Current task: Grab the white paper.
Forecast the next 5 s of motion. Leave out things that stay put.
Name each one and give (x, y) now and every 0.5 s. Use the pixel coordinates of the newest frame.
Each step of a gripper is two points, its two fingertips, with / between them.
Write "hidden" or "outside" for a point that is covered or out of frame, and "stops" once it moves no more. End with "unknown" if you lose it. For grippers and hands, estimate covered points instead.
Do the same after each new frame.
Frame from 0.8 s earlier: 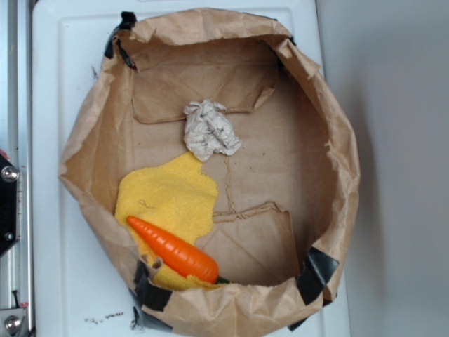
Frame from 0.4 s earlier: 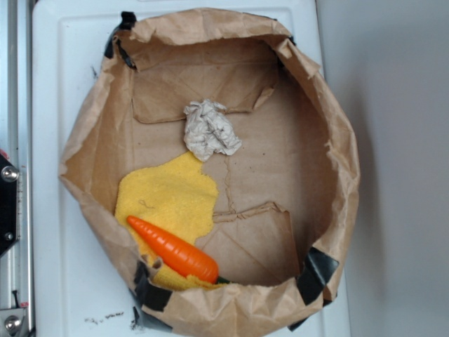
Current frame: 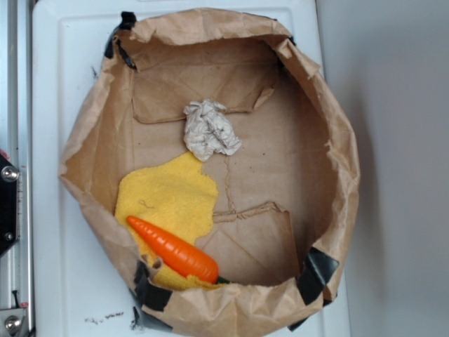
black robot gripper: outside outside (172, 220)/(170, 128) (185, 216)/(182, 126) (222, 202)/(214, 119) (215, 202)/(210, 121) (199, 199)/(196, 122) (222, 189)/(218, 113) (229, 175)/(226, 103) (225, 167)/(223, 98) (220, 166)/(218, 97)

